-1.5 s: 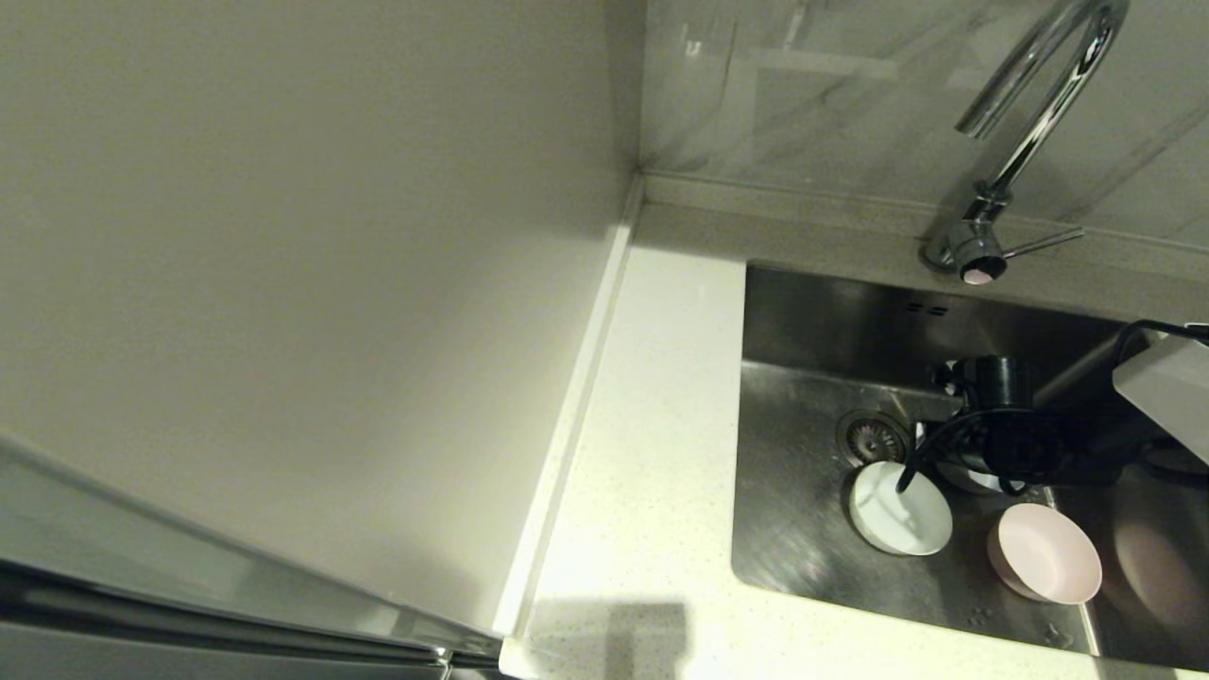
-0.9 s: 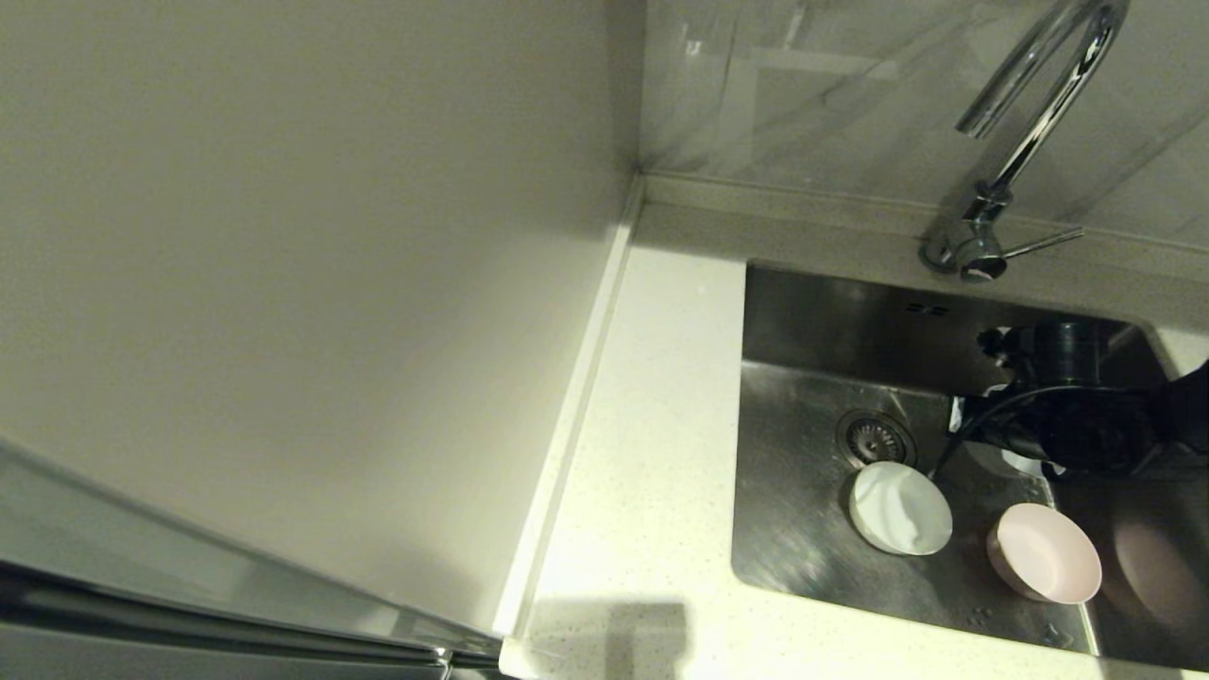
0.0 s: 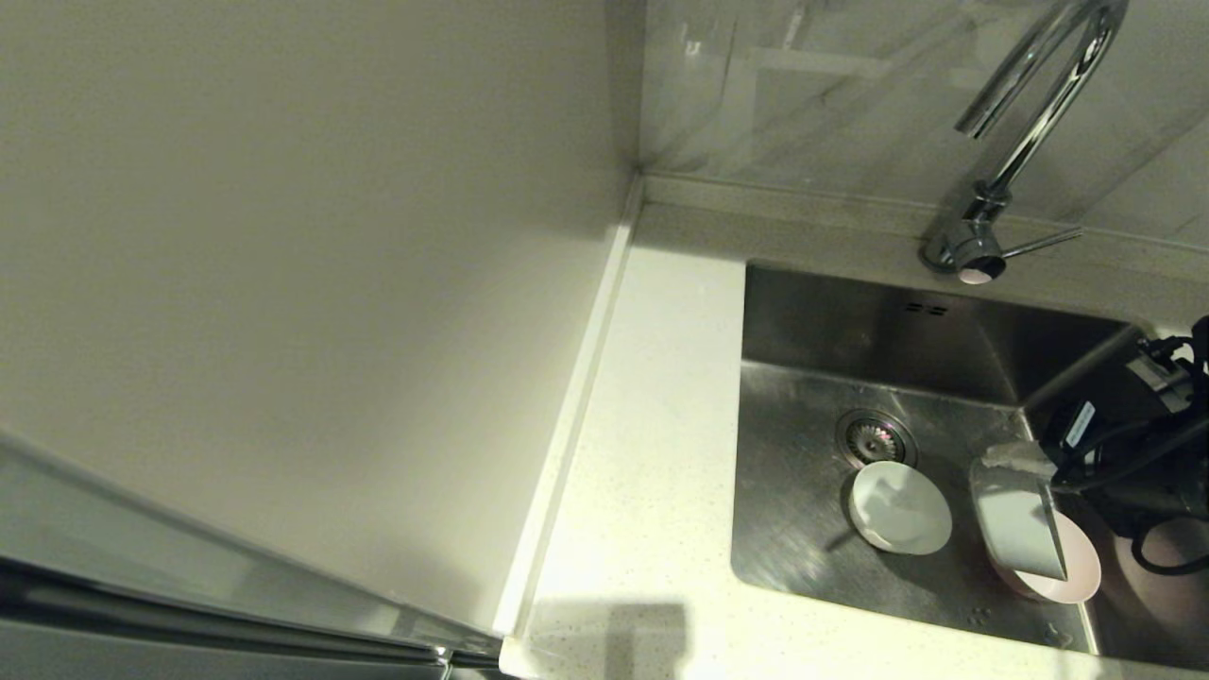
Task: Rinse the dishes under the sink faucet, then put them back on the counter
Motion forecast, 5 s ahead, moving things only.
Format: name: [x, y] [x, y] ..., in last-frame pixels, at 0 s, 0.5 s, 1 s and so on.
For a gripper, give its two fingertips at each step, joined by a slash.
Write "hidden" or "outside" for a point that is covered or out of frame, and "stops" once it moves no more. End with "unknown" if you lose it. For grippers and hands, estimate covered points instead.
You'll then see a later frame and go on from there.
pale blue-white deep bowl: [1016, 523] [1012, 549] [1008, 575] [1015, 575] [1030, 559] [1037, 550] hidden hidden hidden hidden hidden
robot's right gripper: [1005, 469]/[1007, 471] [975, 488]/[976, 490] [985, 506]/[986, 509] [993, 516]/[994, 519] [997, 513]/[998, 516] [1080, 454]/[1082, 457] outside outside outside outside outside

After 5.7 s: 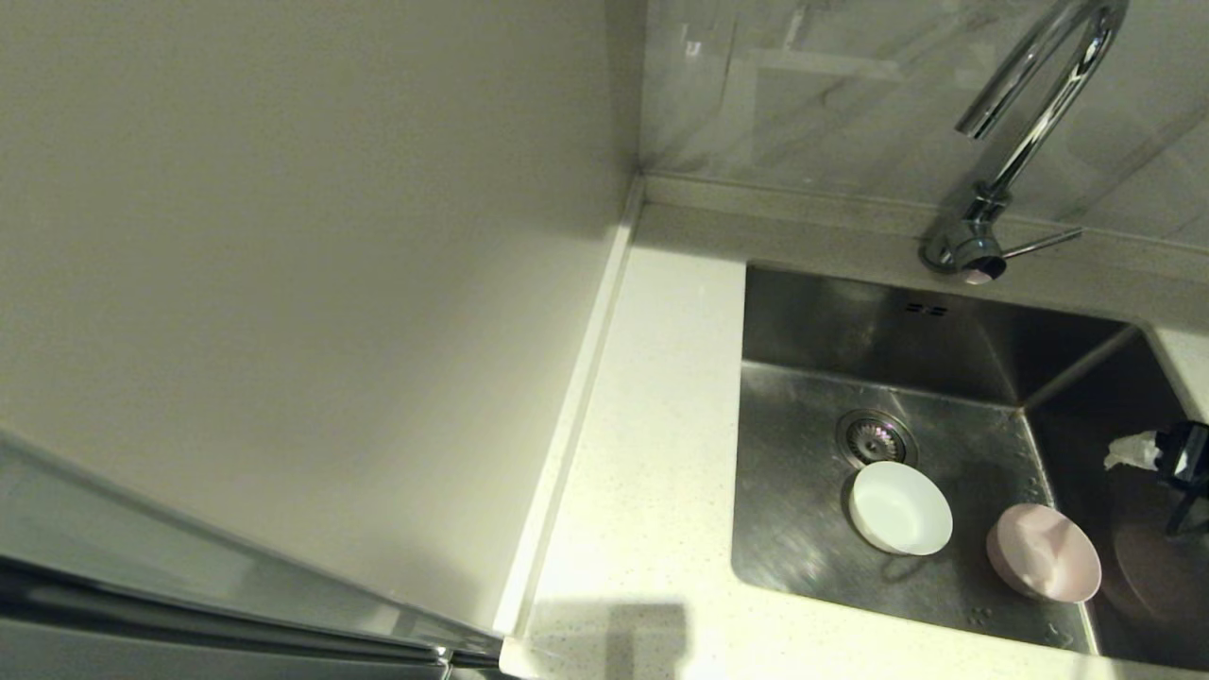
robot's right gripper: [1136, 462]/outside [1178, 506]/outside [1175, 532]/outside [1185, 585]/outside [1147, 585]/outside [1051, 536]/[1178, 556] [1035, 550]/[1159, 567] [1014, 536]/[1131, 553] [997, 489]/[1108, 509] [976, 478]/[1079, 498] [979, 456]/[1081, 478]

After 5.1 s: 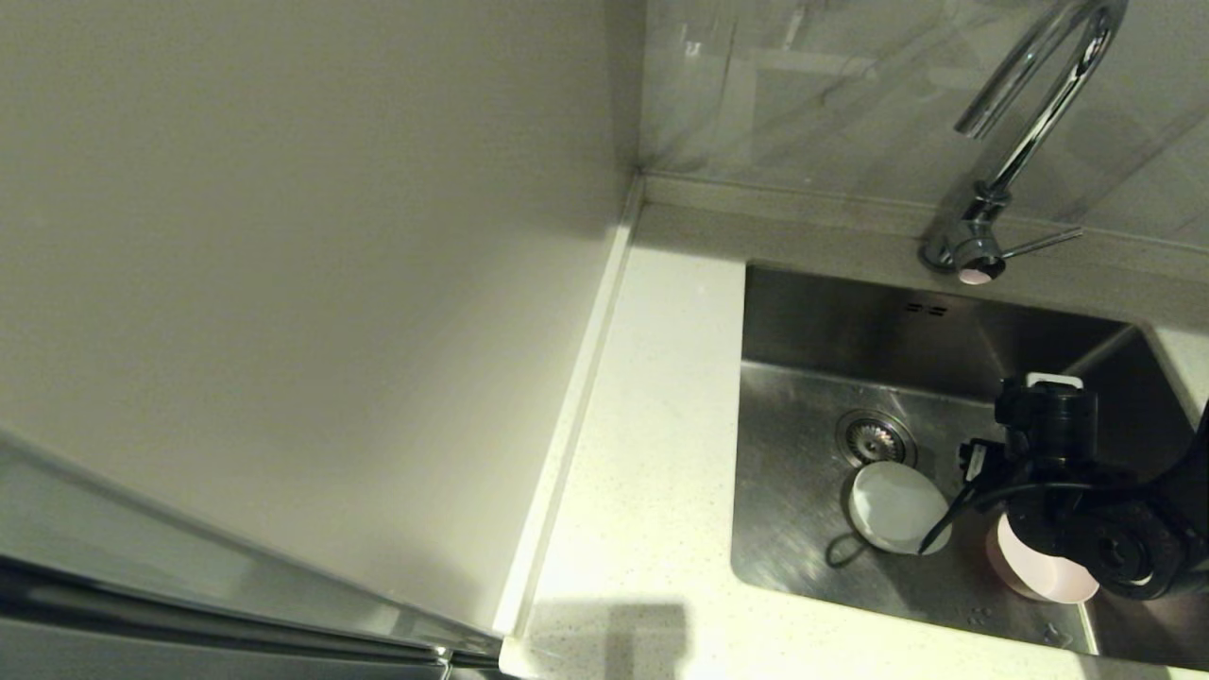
pink bowl: [1045, 553] [1045, 553] [1045, 553] [1045, 553] [1045, 553] [1045, 553] [1045, 553] [1045, 553] [1045, 554] [1053, 555] [1077, 535]
robot's right gripper: [981, 454]/[1083, 475] [986, 438]/[1090, 446] [998, 453]/[1099, 457] [1023, 476]/[1126, 493] [1016, 472]/[1113, 518] [1020, 503]/[1112, 554] [1009, 496]/[1094, 546] [1005, 499]/[1085, 547] [1010, 512]/[1085, 557] [1045, 535]/[1053, 540] [1054, 510]/[1057, 512]

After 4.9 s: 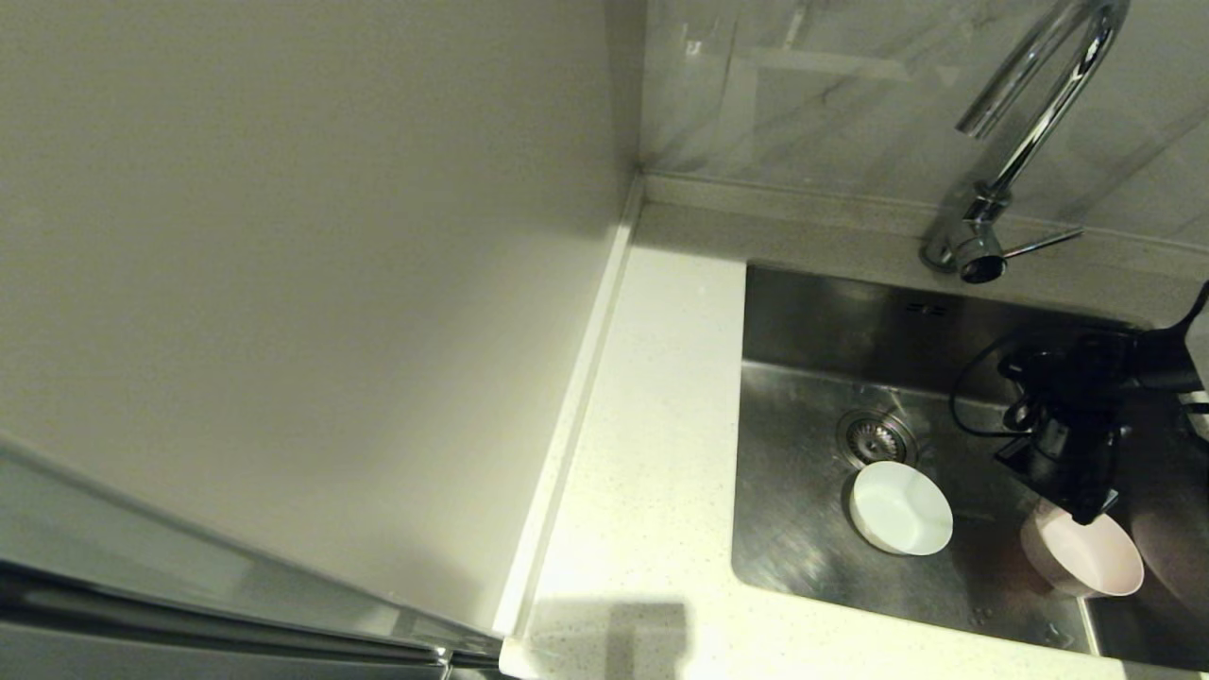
pink bowl: [1082, 548] [1038, 465] [1011, 434] [1070, 418] [1077, 426] [1107, 450] hidden hidden hidden hidden hidden
robot's right gripper: [1053, 519]/[1055, 521] [1013, 423]/[1015, 425] [1007, 390]/[1008, 392] [1075, 366]/[1074, 369] [1079, 367]/[1079, 371] [1114, 393]/[1115, 397] outside outside outside outside outside

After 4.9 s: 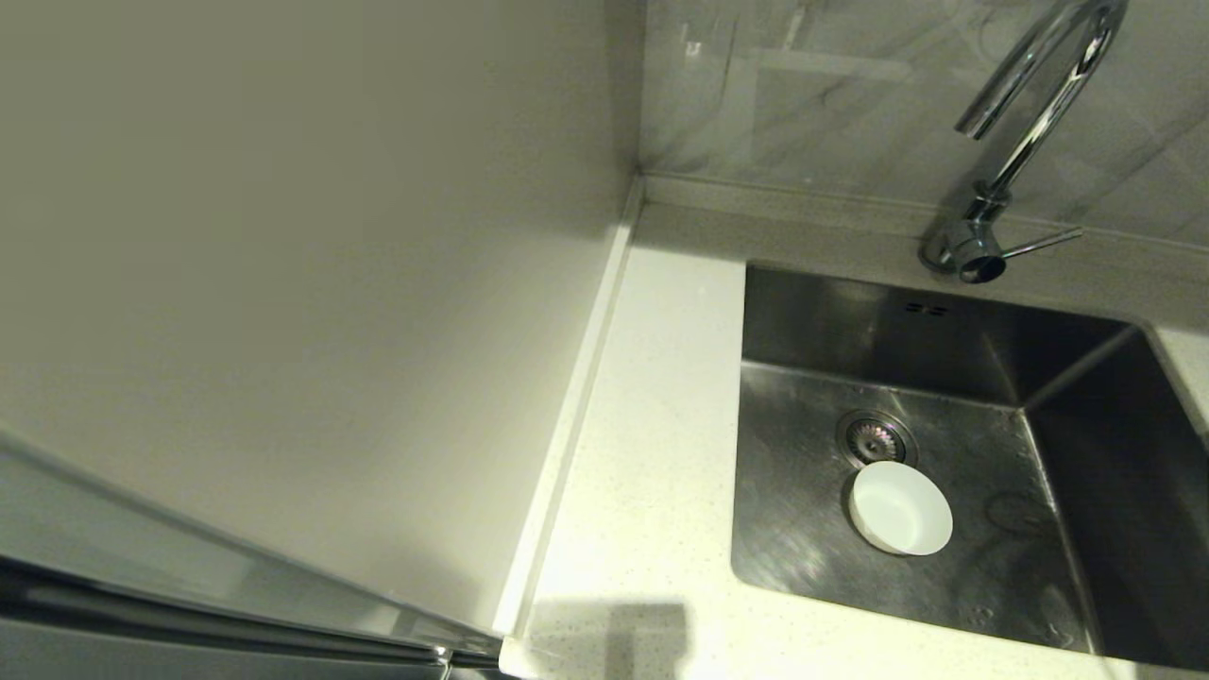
robot's right gripper: outside outside [1145, 396]/outside [1019, 440]/[1112, 461] [987, 486]/[1067, 488] [964, 502]/[1032, 493] [953, 517]/[1019, 509] [940, 525]/[1004, 516] [928, 533]/[991, 522] [920, 541]/[982, 529] [918, 541]/[979, 528]

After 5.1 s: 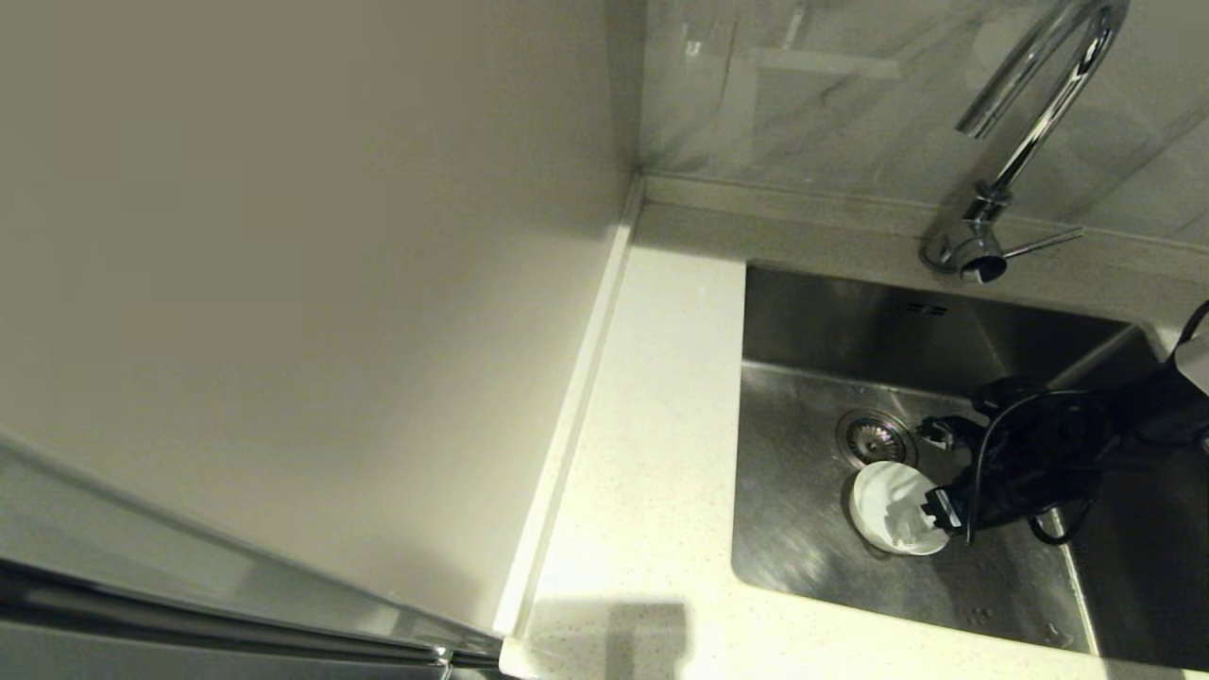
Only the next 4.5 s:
white shallow bowl: [899, 508] [899, 508] [899, 508] [899, 508] [899, 508] [926, 488] [992, 449] [1121, 421] [1207, 446] hidden
robot's right gripper: [919, 538]/[981, 525] [933, 515]/[999, 504] [925, 520]/[989, 509] [922, 528]/[986, 517] [938, 534]/[970, 528] [961, 516]/[962, 515] [1041, 459]/[1043, 459] outside outside outside

